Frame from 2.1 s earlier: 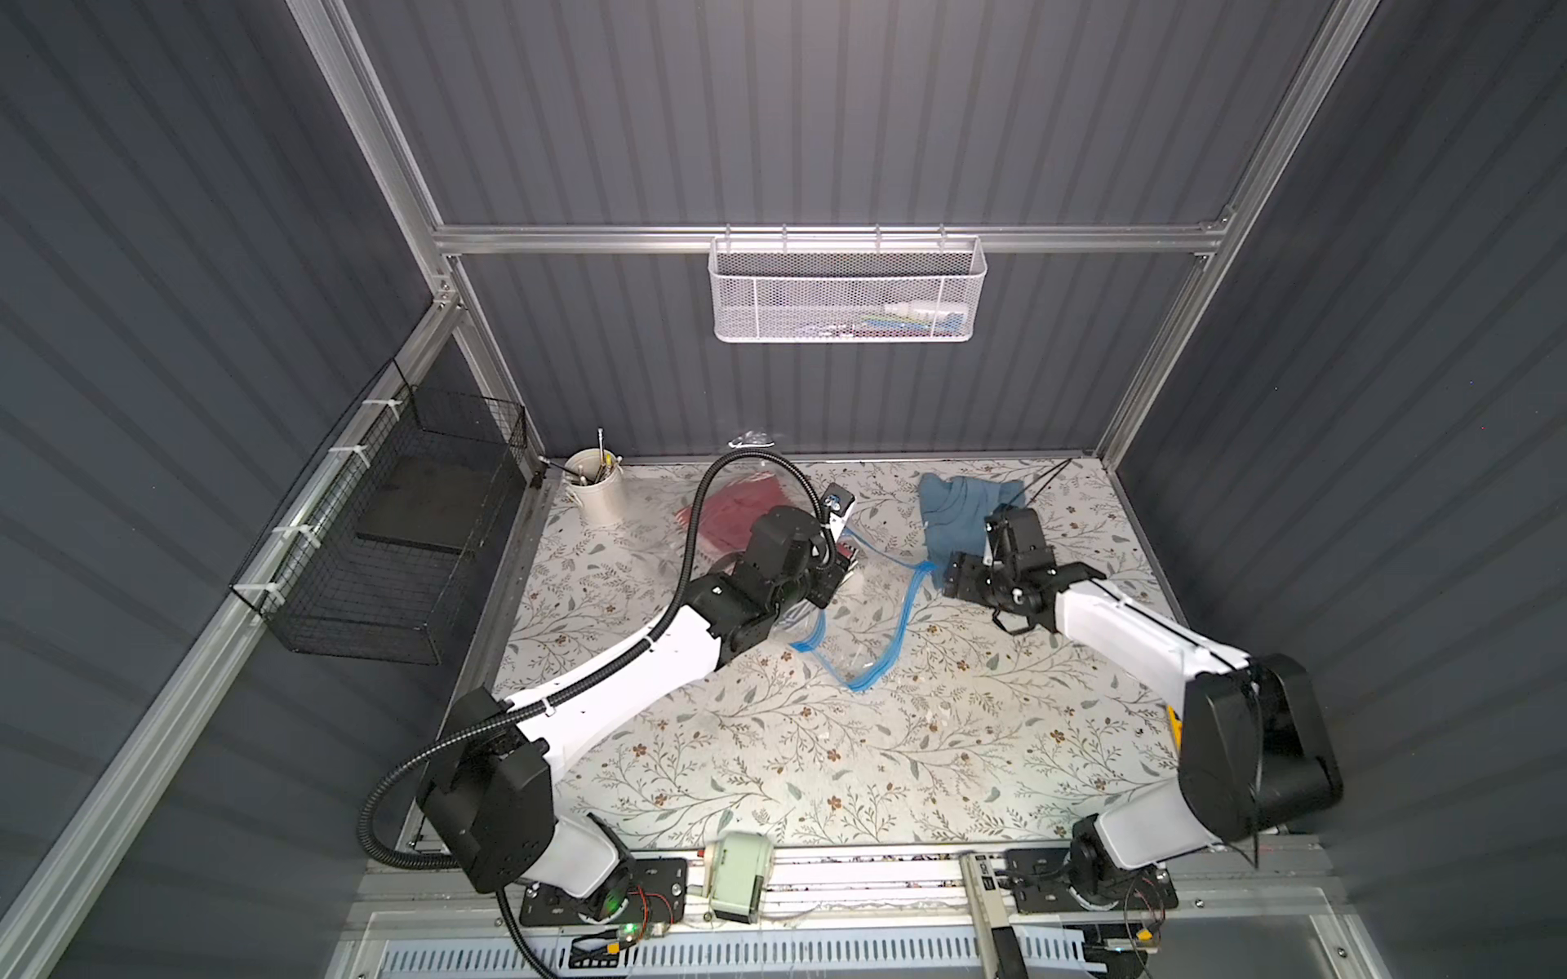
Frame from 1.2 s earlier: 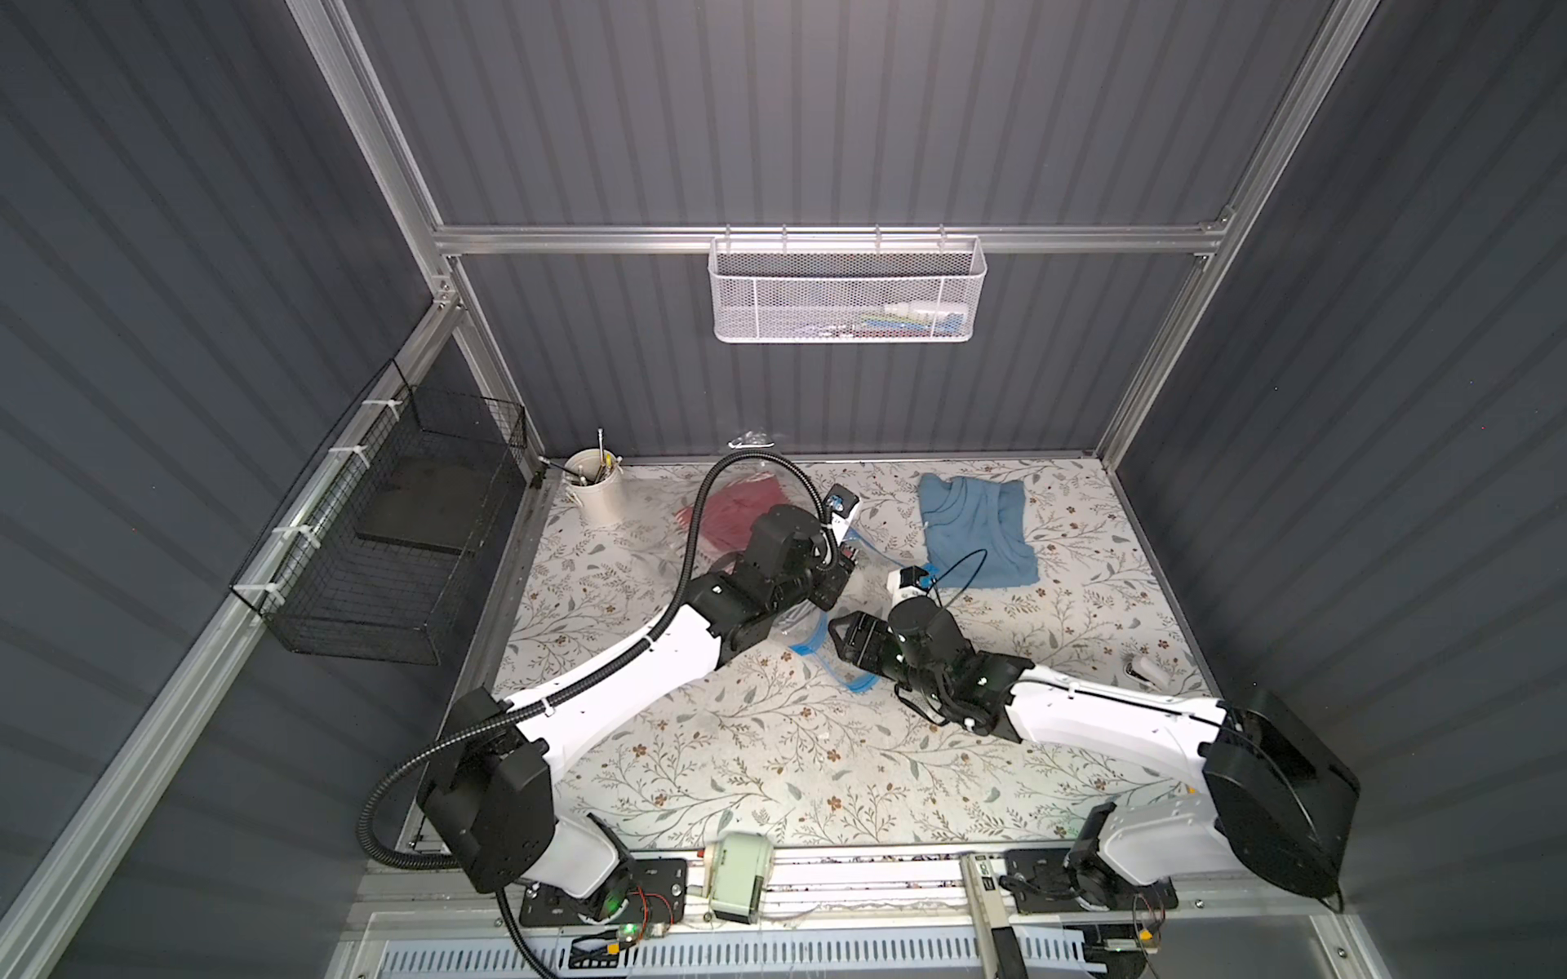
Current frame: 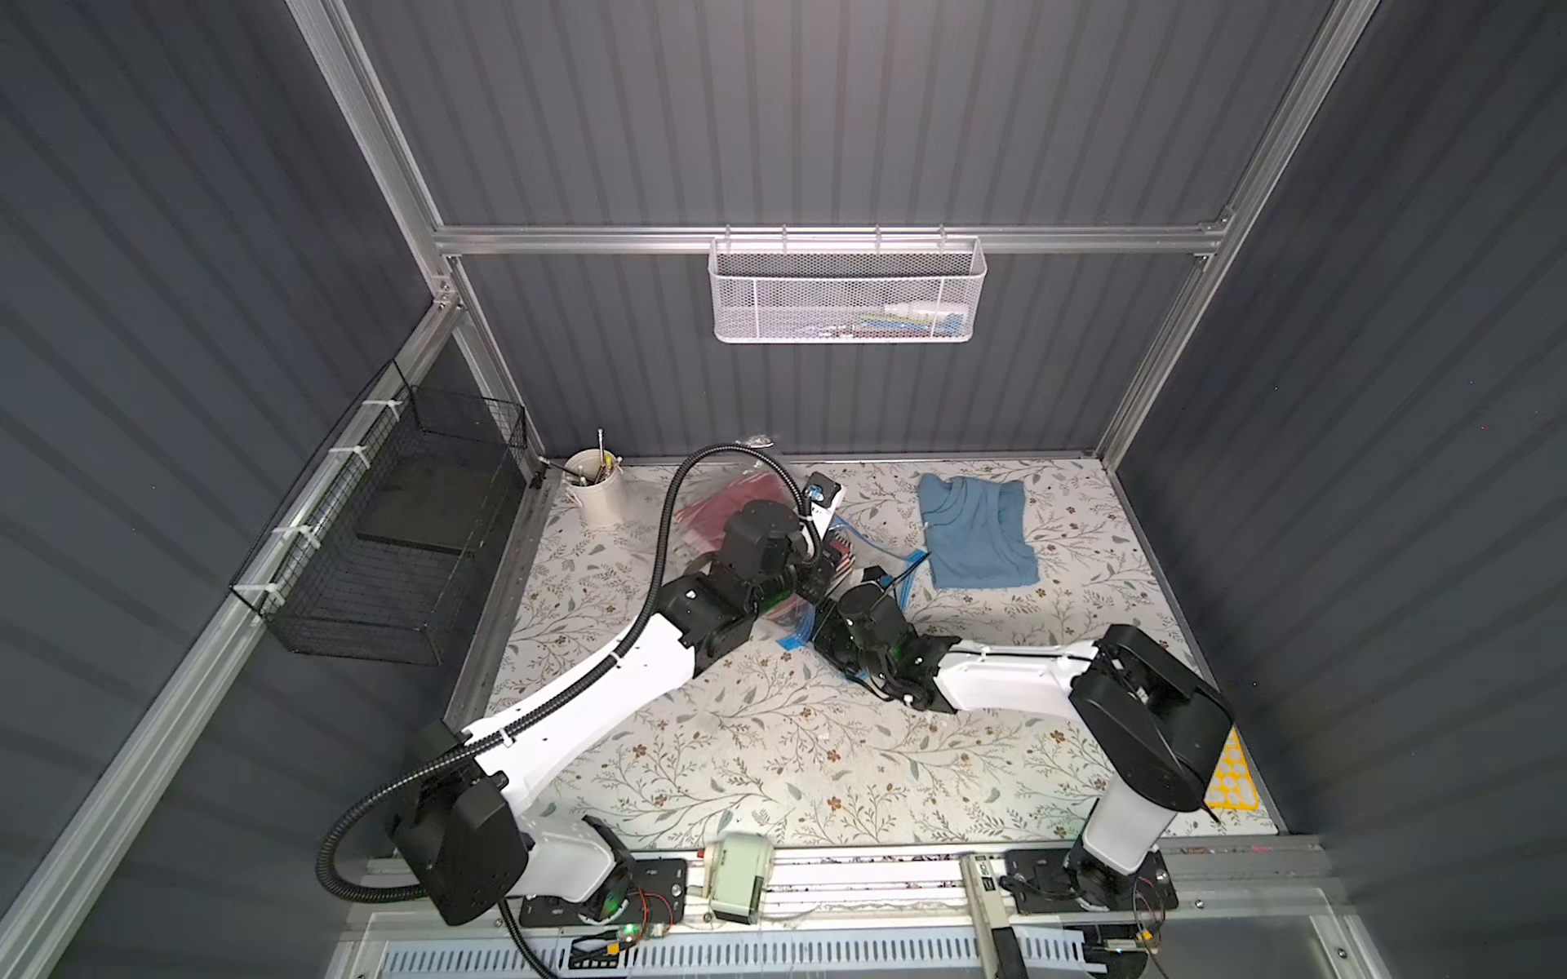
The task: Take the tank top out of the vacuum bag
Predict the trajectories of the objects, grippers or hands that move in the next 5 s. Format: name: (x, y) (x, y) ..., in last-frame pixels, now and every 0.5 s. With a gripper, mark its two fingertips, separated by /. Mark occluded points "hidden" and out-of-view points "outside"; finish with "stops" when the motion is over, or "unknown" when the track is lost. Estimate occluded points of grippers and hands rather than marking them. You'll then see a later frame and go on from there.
robot's right gripper: (790, 612)/(812, 631) (785, 600)/(802, 619) (793, 579)/(806, 599) (798, 580)/(811, 599) (798, 573)/(810, 592) (794, 564)/(806, 584) (791, 569)/(803, 589) (788, 572)/(800, 592) (788, 572)/(801, 592) (790, 578)/(804, 598) (783, 562)/(797, 583)

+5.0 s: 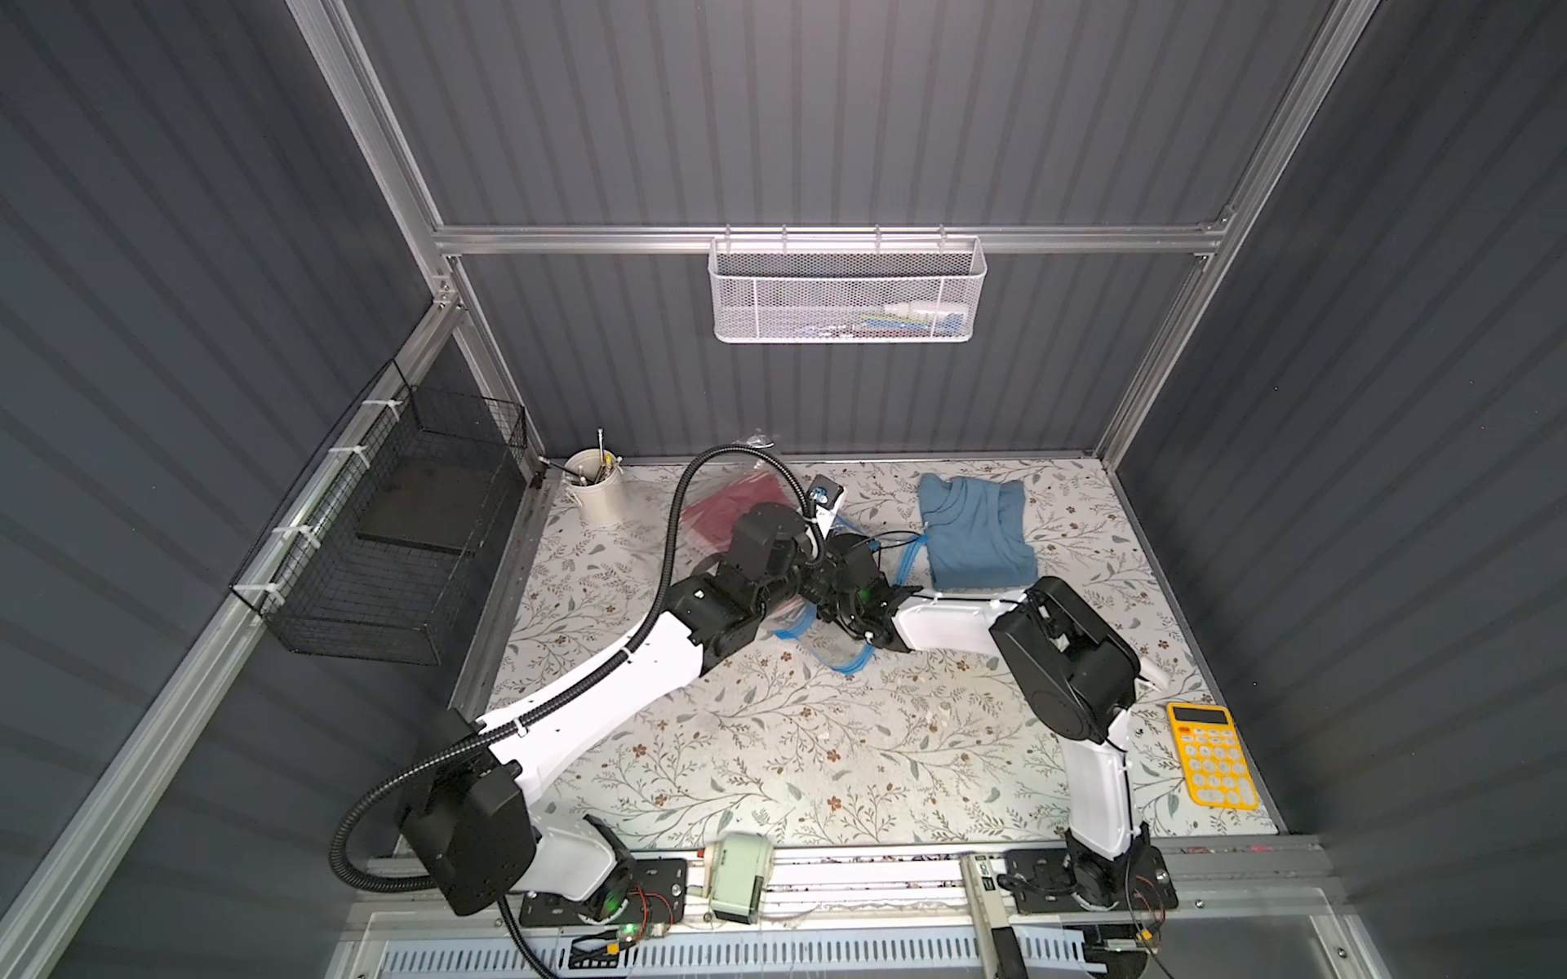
red tank top: (749, 529) (748, 527) (747, 526) (747, 526) (754, 531) (766, 540) (777, 549) (781, 553) (782, 553) (783, 553) (806, 580)
robot's right gripper: (783, 562)/(797, 583) (781, 570)/(796, 590) (781, 572)/(796, 592) (787, 584)/(788, 585) (791, 573)/(791, 574) (805, 597)/(805, 597) (807, 610)/(814, 619) (799, 604)/(816, 630) (806, 595)/(812, 603) (815, 585)/(815, 586) (831, 621)/(832, 622)

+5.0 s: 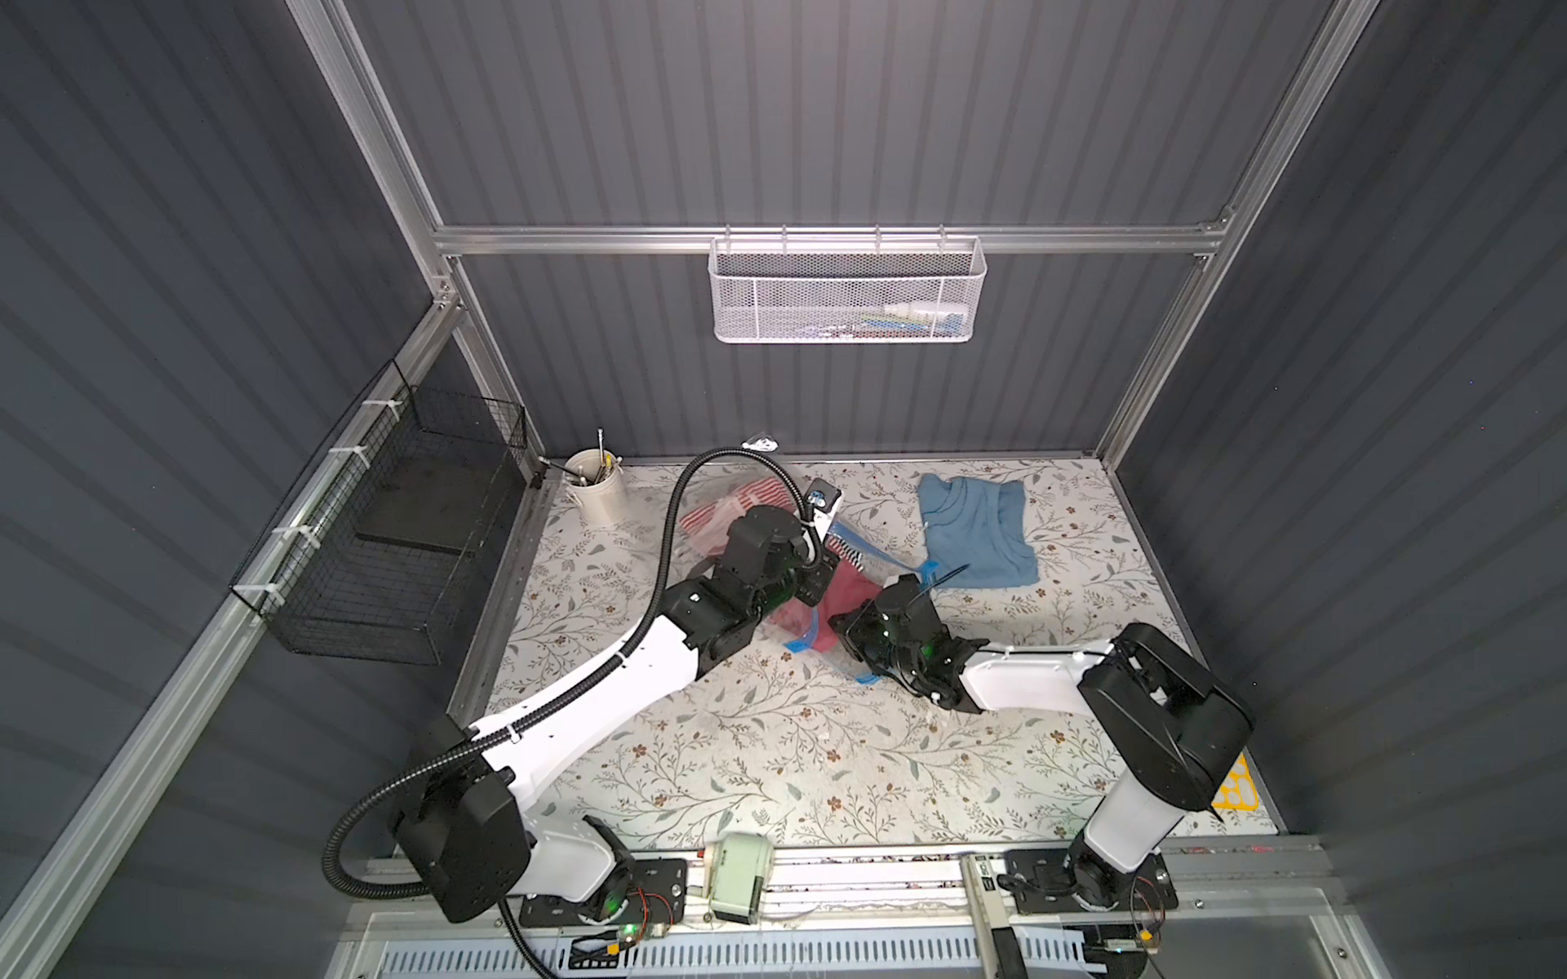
red tank top: (806, 580) (808, 585) (808, 585) (809, 586) (813, 590) (823, 595) (842, 600) (877, 612) (916, 619) (958, 609) (991, 594)
robot's right gripper: (831, 621)/(832, 622) (822, 619)/(836, 640) (818, 615)/(831, 635) (818, 611)/(818, 612) (829, 602)/(830, 603) (849, 605)/(849, 606) (865, 605)/(866, 606) (901, 595)/(902, 596) (938, 592)/(939, 594) (985, 569)/(986, 570) (1031, 543)/(1032, 545)

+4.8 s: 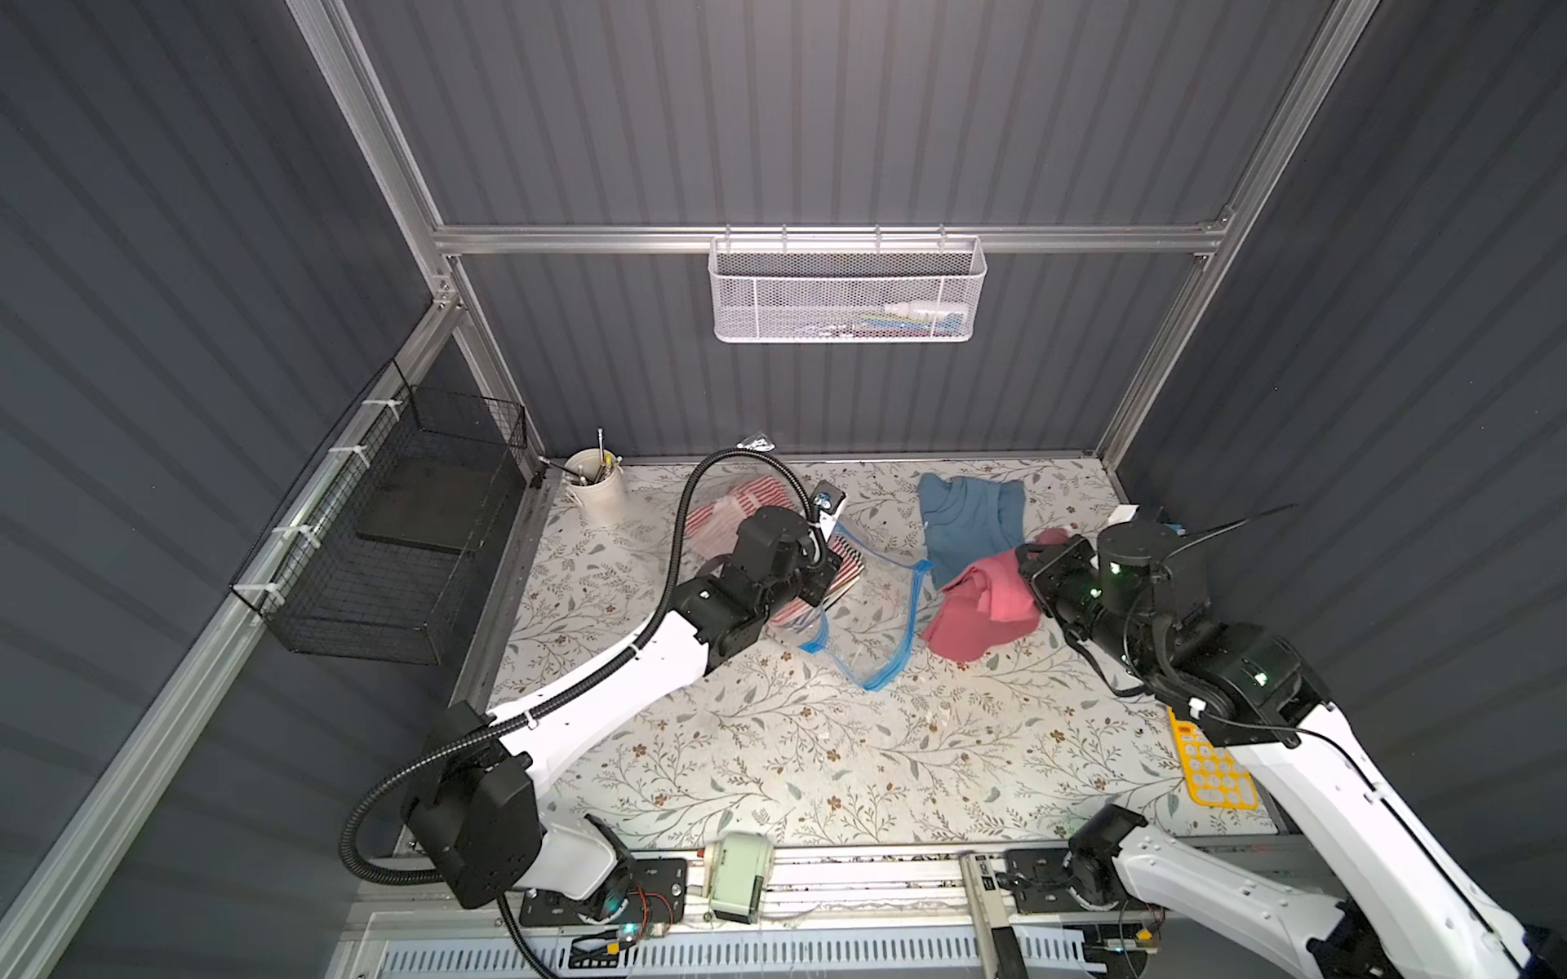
red tank top: (989, 602) (994, 583) (994, 553) (989, 514) (982, 475) (977, 454) (972, 443) (970, 457) (970, 470) (971, 484) (974, 499)
robot's right gripper: (1021, 550)/(1022, 552) (1036, 525)/(1036, 527) (1033, 496)/(1034, 498) (1026, 452)/(1027, 454) (1014, 416)/(1015, 417) (1006, 395)/(1006, 397) (1001, 384)/(1001, 385) (996, 409)/(996, 411) (999, 434)/(1000, 435) (1000, 477)/(1001, 478) (994, 514)/(994, 516)

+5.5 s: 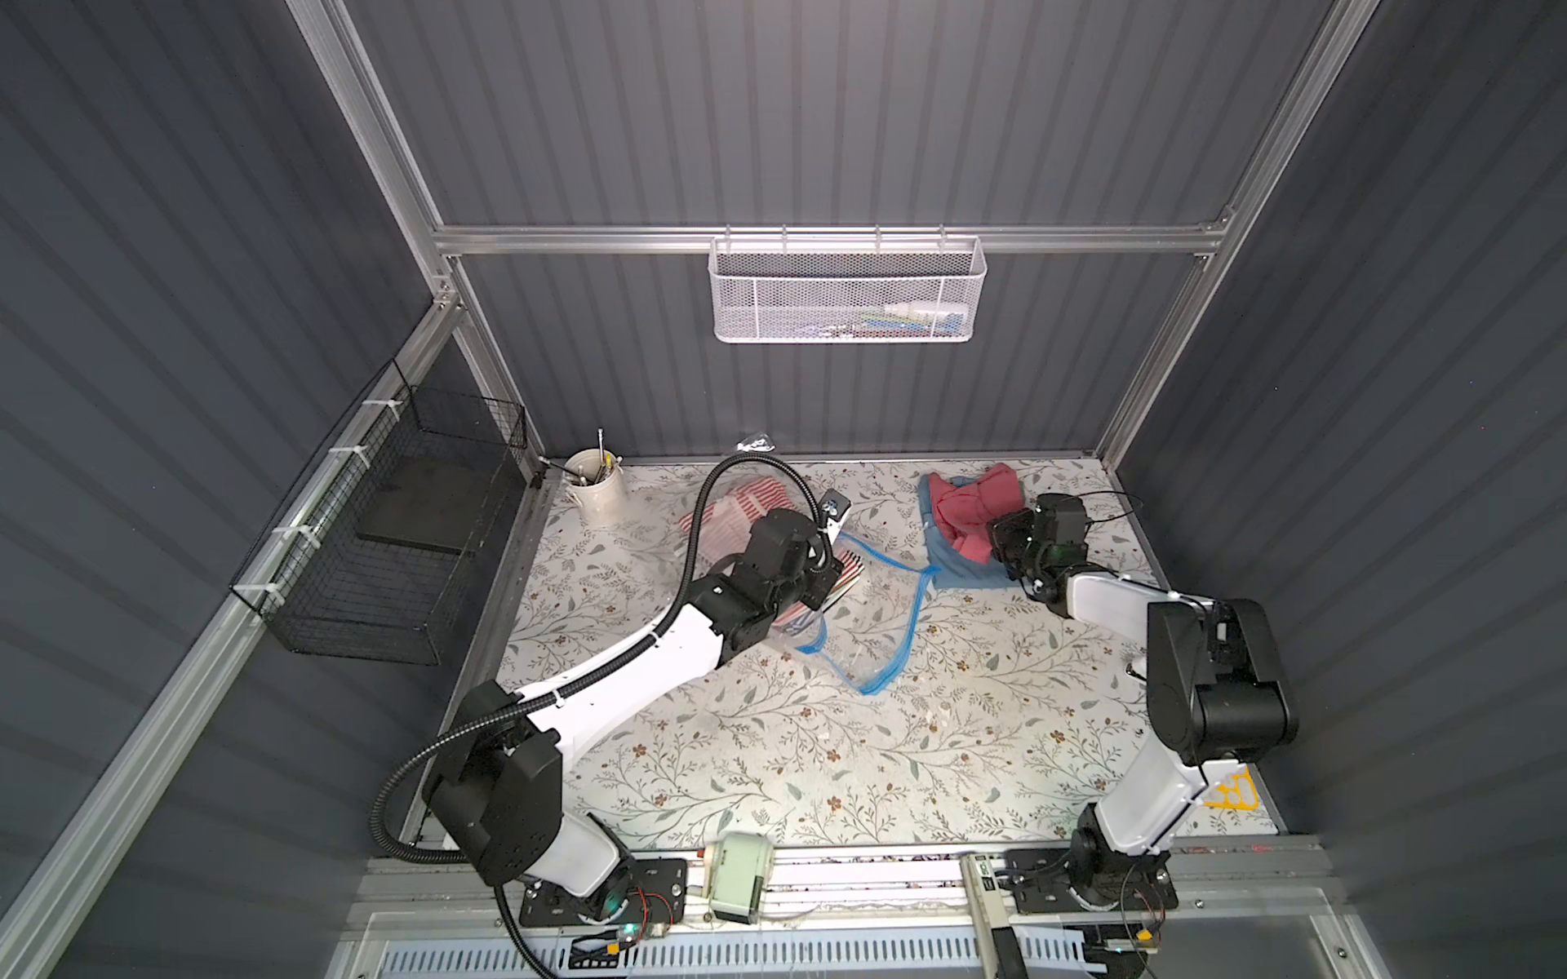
robot's left gripper: (824, 546)/(824, 546) (825, 547)/(825, 547) (825, 548)/(825, 548) (827, 551)/(827, 552) (793, 533)/(793, 534) (768, 520)/(768, 520) stops
robot's right gripper: (989, 525)/(990, 526) (981, 540)/(982, 545) (975, 558)/(981, 580) (984, 574)/(994, 601) (969, 532)/(996, 549) (937, 557)/(963, 559) (943, 550)/(963, 550) (940, 551)/(951, 550) stops

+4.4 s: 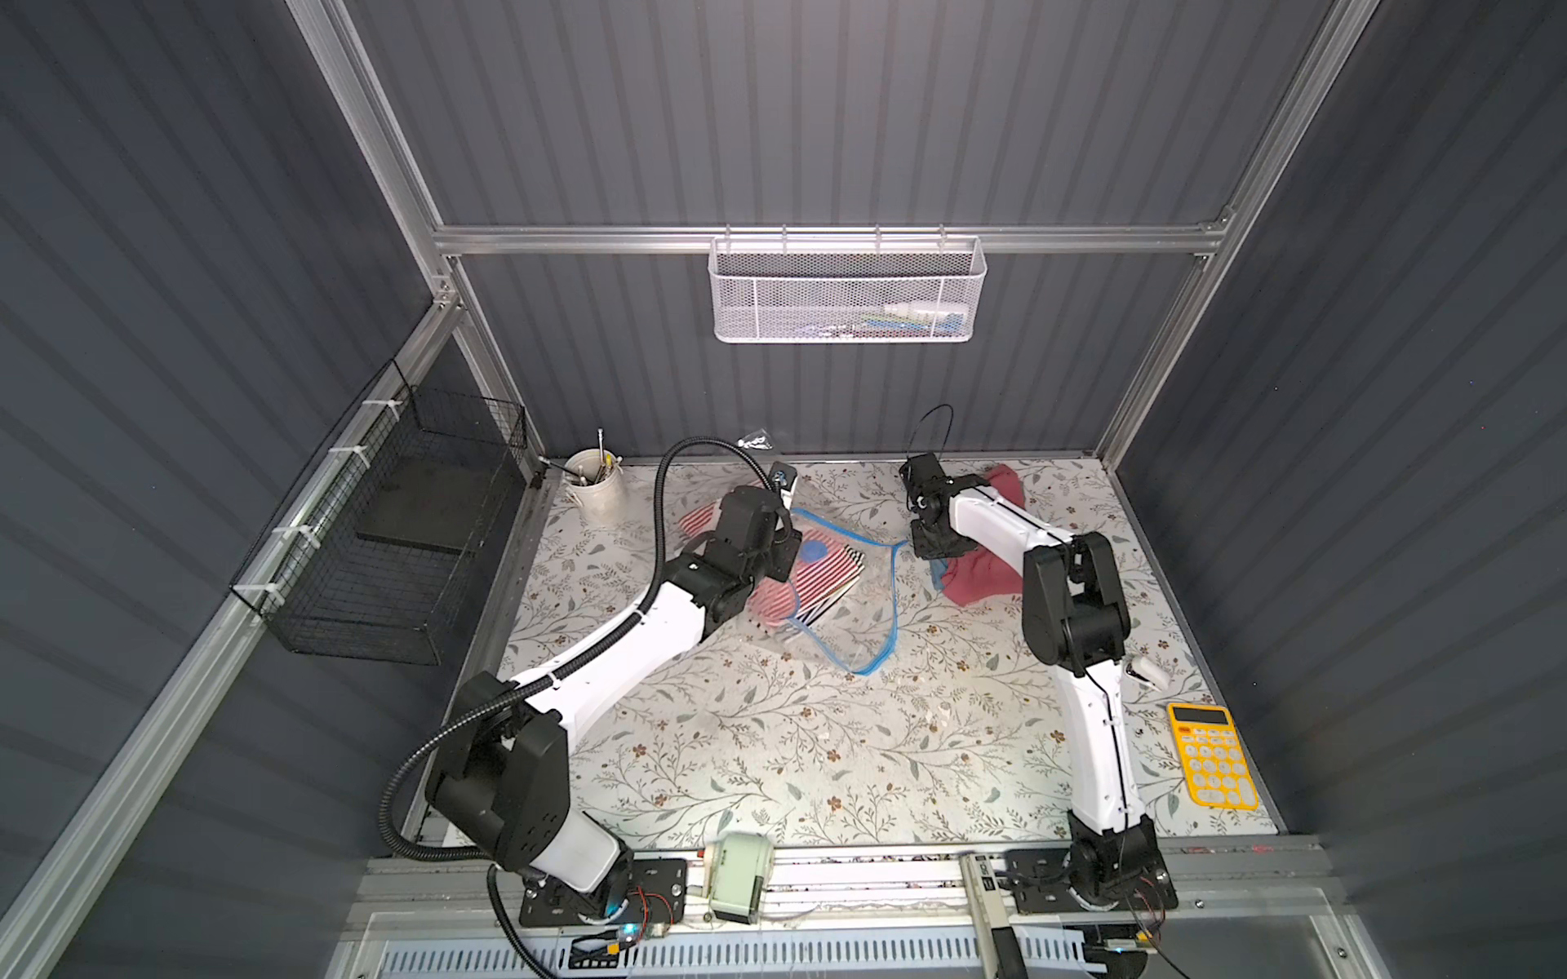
robot's left gripper: (776, 525)/(776, 525) (776, 525)/(776, 525) (777, 525)/(777, 525) (777, 526)/(778, 526) (781, 531)/(782, 531) (782, 531)/(782, 531) (782, 531)/(783, 531) (782, 531)/(783, 531) (794, 529)/(795, 529) (814, 532)/(814, 532) (819, 534)/(819, 534)
robot's right gripper: (943, 549)/(949, 549) (945, 548)/(945, 548) (934, 525)/(934, 525) (915, 532)/(943, 533) (955, 552)/(980, 561) (974, 555)/(1001, 569) (969, 489)/(1000, 505) (941, 482)/(970, 499) (946, 485)/(978, 502) (860, 572)/(886, 587) (790, 599)/(811, 610)

